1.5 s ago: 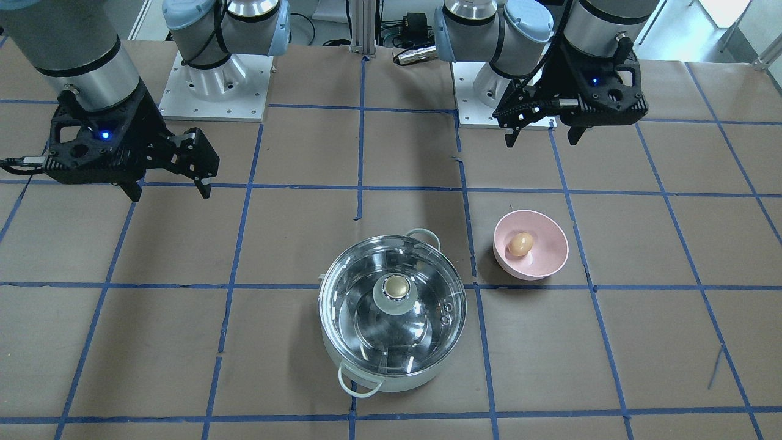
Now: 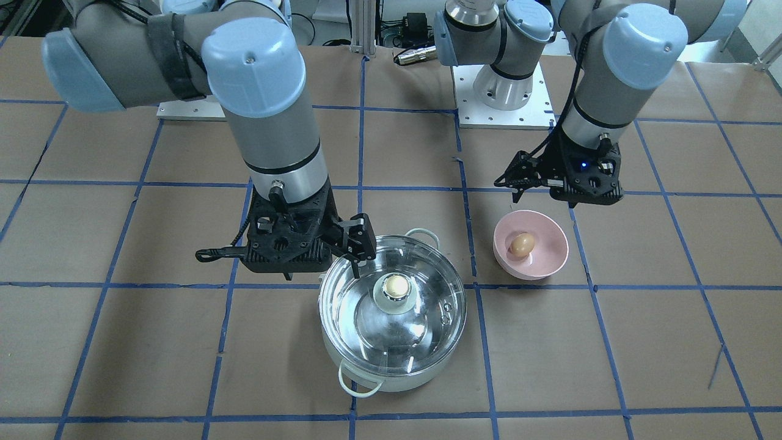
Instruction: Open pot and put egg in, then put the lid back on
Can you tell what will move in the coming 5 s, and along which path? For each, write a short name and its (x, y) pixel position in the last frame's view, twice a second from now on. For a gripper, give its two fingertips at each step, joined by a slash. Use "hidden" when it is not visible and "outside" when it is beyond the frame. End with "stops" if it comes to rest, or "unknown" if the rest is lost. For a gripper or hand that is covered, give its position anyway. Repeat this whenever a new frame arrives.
glass pot lid with knob: (392, 306) (392, 306) (392, 306) (392, 305) (386, 305) (380, 304) (309, 267) (216, 217) (189, 199) stops
robot's left gripper: (566, 203)/(516, 198) (574, 225)/(528, 220) (562, 242)/(518, 233) (560, 248)/(517, 238) (557, 255)/(515, 241) (551, 253)/(510, 237) (555, 249)/(515, 234) (549, 251)/(509, 236) (546, 256)/(507, 240) (545, 258)/(511, 244) (540, 257)/(515, 248)
robot's right gripper: (351, 275)/(289, 276) (394, 288)/(335, 285) (419, 289)/(363, 285) (423, 292)/(375, 289) (412, 298)/(378, 297) (397, 297)/(367, 295) (356, 267)/(323, 265) (226, 210)/(190, 207) (196, 184)/(161, 181) stops

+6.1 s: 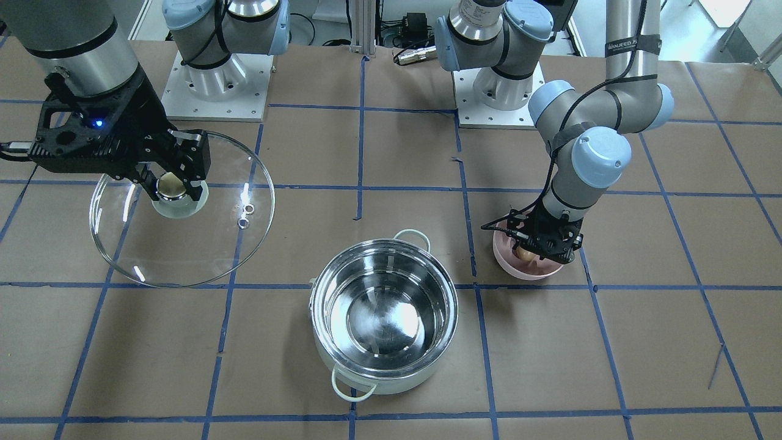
glass pot lid with knob: (182, 208) (181, 208) (181, 208) (181, 207) (180, 206) (180, 206) (178, 205) (175, 206) (163, 208) (145, 209) (145, 210)
brown egg: (525, 252) (523, 250) (521, 249) (524, 249) (528, 249) (533, 249) (523, 251) (498, 258) (454, 279) (420, 306) (417, 313)
robot's left gripper: (540, 256)/(516, 247) (542, 253)/(512, 242) (538, 249)/(510, 238) (533, 248)/(514, 241) (535, 250)/(515, 243) (542, 250)/(522, 243) (552, 245)/(528, 240) (511, 251)/(486, 249) (454, 276)/(428, 276) (433, 298)/(406, 298) (428, 312)/(402, 313)
robot's right gripper: (196, 198)/(161, 198) (195, 199)/(160, 198) (195, 199)/(160, 198) (195, 199)/(159, 199) (193, 197)/(158, 196) (194, 196)/(159, 195) (193, 195)/(158, 195) (187, 197)/(153, 196) (173, 200)/(137, 200) (155, 201)/(120, 201) (157, 202)/(122, 201)

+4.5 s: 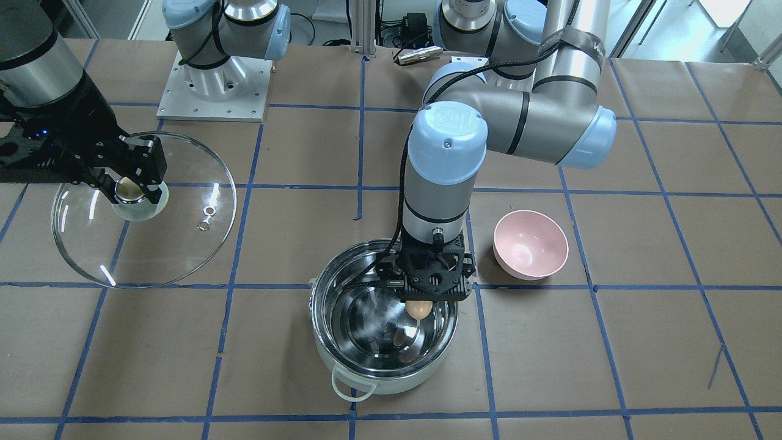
glass pot lid with knob: (144, 209) (145, 210) (146, 210) (151, 210) (157, 209) (163, 208) (276, 246) (338, 277) (383, 300) (391, 298) (390, 302)
brown egg: (419, 307) (416, 313) (414, 319) (414, 325) (416, 330) (419, 335) stops
robot's left gripper: (432, 299)/(406, 299) (428, 312)/(402, 313) (428, 314)/(402, 314) (430, 315)/(401, 315) (474, 300)/(416, 300) (535, 214)/(474, 218) (553, 161)/(493, 166) (556, 159)/(496, 164) (559, 158)/(498, 163) (575, 158)/(515, 161) (579, 159)/(519, 158)
robot's right gripper: (155, 201)/(120, 201) (157, 202)/(122, 201) (156, 202)/(121, 202) (159, 202)/(124, 203) (160, 201)/(126, 202) (166, 197)/(131, 198) (281, 231)/(246, 231) (379, 279)/(346, 278) (398, 293)/(366, 292) (408, 288)/(377, 287) (408, 292)/(377, 292)

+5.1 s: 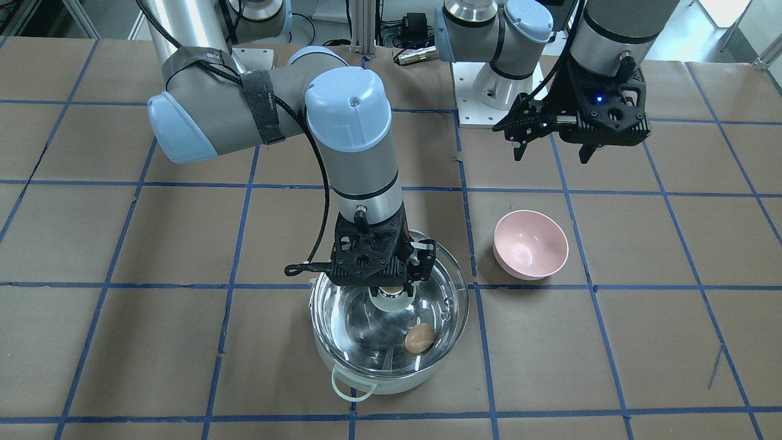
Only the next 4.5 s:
robot's right gripper: (407, 294)/(376, 294) (398, 299)/(367, 298) (400, 301)/(367, 299) (403, 301)/(365, 299) (358, 310)/(317, 309) (218, 279)/(174, 274) (157, 214)/(108, 209) (232, 175)/(170, 174) (255, 175)/(195, 174) (253, 179)/(194, 177)

